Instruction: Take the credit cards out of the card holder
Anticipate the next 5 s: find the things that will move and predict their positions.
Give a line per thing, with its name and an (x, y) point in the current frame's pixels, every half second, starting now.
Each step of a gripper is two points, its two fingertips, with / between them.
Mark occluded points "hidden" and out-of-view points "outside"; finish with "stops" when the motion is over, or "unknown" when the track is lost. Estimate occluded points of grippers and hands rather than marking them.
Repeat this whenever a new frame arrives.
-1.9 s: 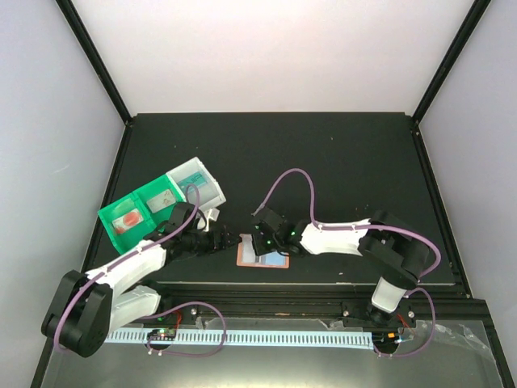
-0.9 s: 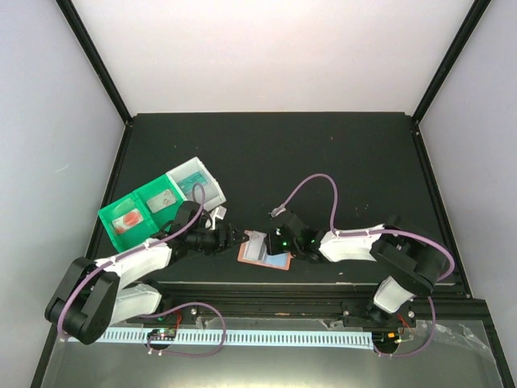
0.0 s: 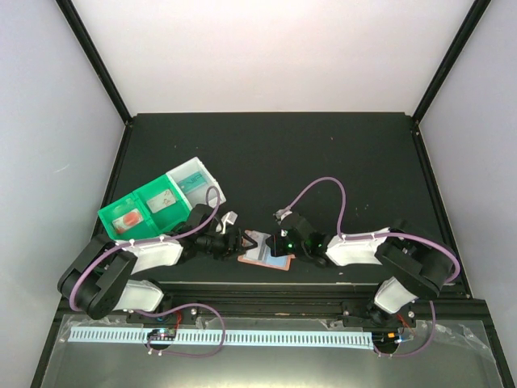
white floral card: (256, 247) (257, 247) (261, 248) (266, 249) (270, 250) (270, 250) (271, 250) (271, 250) (270, 249) (268, 245) (261, 241)
robot's left gripper: (245, 252)/(257, 245) (248, 253)/(259, 247) (253, 252)/(264, 247) (265, 253)/(276, 249) (268, 254)/(279, 251) (260, 252)/(271, 248) (258, 253)/(268, 251) (260, 253)/(269, 251) (266, 251)/(267, 251) (261, 248)/(262, 248) (253, 243)/(253, 243)
robot's right gripper: (267, 241)/(267, 241) (268, 241)/(268, 241) (273, 235)/(275, 235) (285, 233)/(289, 233) (287, 233)/(290, 233) (281, 238)/(284, 237) (281, 243)/(284, 243) stops

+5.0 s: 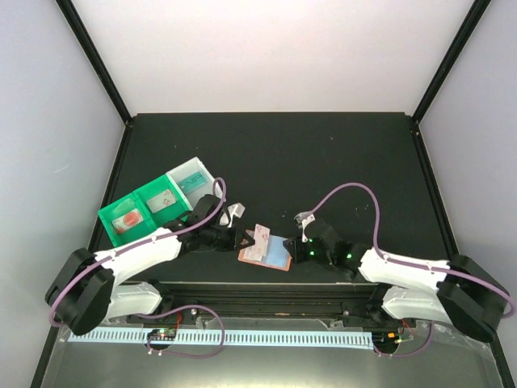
white floral card: (261, 241) (266, 245) (267, 253) (266, 242) (264, 231) (262, 207) (259, 199) (256, 201) (241, 199) (215, 196) (193, 201)
robot's left gripper: (253, 243)/(254, 242) (256, 247)/(256, 247) (257, 253)/(257, 253) (257, 252)/(257, 253) (243, 226)/(252, 228) (244, 221)/(247, 217) (246, 212)/(247, 208) (247, 208)/(247, 208) (234, 207)/(235, 207) (204, 200)/(205, 200) (185, 206)/(185, 206)
robot's right gripper: (284, 243)/(287, 242) (280, 242)/(287, 237) (278, 244)/(283, 238) (276, 246)/(276, 246) (274, 226)/(274, 226) (272, 200)/(272, 200) (269, 198)/(269, 198) (269, 199)/(269, 199) (273, 207)/(277, 212) (280, 217)/(290, 219) (286, 222)/(298, 222)

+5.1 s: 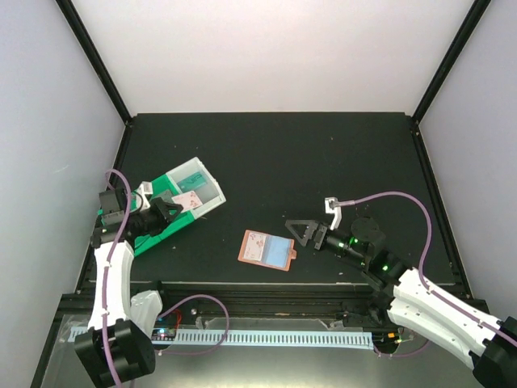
white floral card: (187, 202) (169, 205) (162, 201) (161, 201) (161, 200) (161, 200) (161, 200) (161, 201) hidden hidden hidden
robot's left gripper: (181, 208)/(181, 207) (166, 211)/(166, 210) (157, 208)/(157, 207) (156, 202)/(157, 201) (157, 199)/(157, 199) (157, 196)/(158, 196) (158, 197)/(160, 195) (152, 196)/(158, 190) (142, 192)/(157, 178) (157, 200)/(177, 184) (186, 209)/(204, 201)
robot's right gripper: (286, 223)/(299, 223) (289, 223)/(301, 223) (289, 223)/(303, 222) (288, 215)/(304, 214) (290, 209)/(308, 207) (290, 210)/(309, 207) (291, 210)/(312, 207) (292, 210)/(314, 206) (294, 211)/(316, 208) (291, 219)/(313, 218) (290, 228)/(300, 229)

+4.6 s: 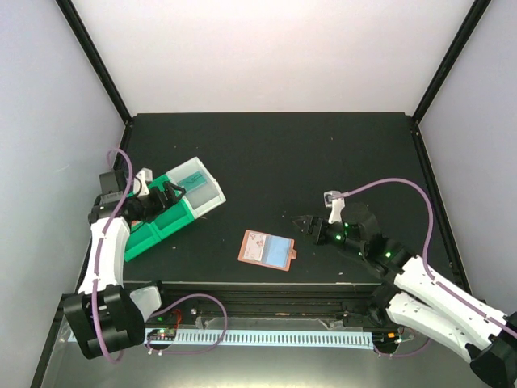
pink card holder: (266, 251) (266, 251) (266, 251) (271, 251) (277, 251) stops
white floral card: (255, 247) (255, 247) (255, 247) (259, 248) (264, 249) stops
robot's left gripper: (166, 206)/(185, 191) (197, 211)/(214, 204) (226, 229)/(244, 226) (237, 251)/(252, 248) (250, 255)/(261, 253) (253, 251)/(256, 250) stops
robot's right gripper: (291, 220)/(311, 220) (289, 229)/(298, 231) (284, 236)/(293, 237) (284, 236)/(293, 237) (284, 237)/(292, 238) (279, 244)/(286, 244) (275, 249)/(280, 249) (273, 249)/(277, 249) (272, 248)/(274, 249) (276, 247)/(276, 247) (276, 245)/(278, 245)

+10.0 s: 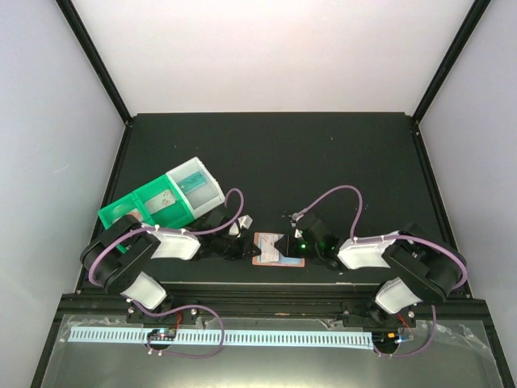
white floral card: (270, 248) (272, 248) (276, 247) (281, 245) (278, 235) (275, 228) (275, 231) (275, 239) (273, 255) (270, 259) (268, 258)
robot's left gripper: (259, 253)/(260, 253) (259, 253)/(260, 253) (258, 253)/(259, 253) (253, 247)/(264, 245) (257, 244)/(267, 239) (264, 237)/(268, 233) (267, 234)/(268, 234) (267, 244)/(267, 244) (264, 259)/(264, 259) (262, 265)/(262, 266) (257, 250)/(261, 254)
robot's right gripper: (275, 245)/(278, 245) (278, 244)/(278, 244) (283, 244)/(284, 244) (287, 240)/(287, 240) (286, 232)/(286, 232) (284, 224)/(284, 224) (285, 226)/(286, 227) (291, 223)/(296, 221) (279, 241)/(287, 234) (273, 249)/(275, 246) (270, 242)/(270, 242)

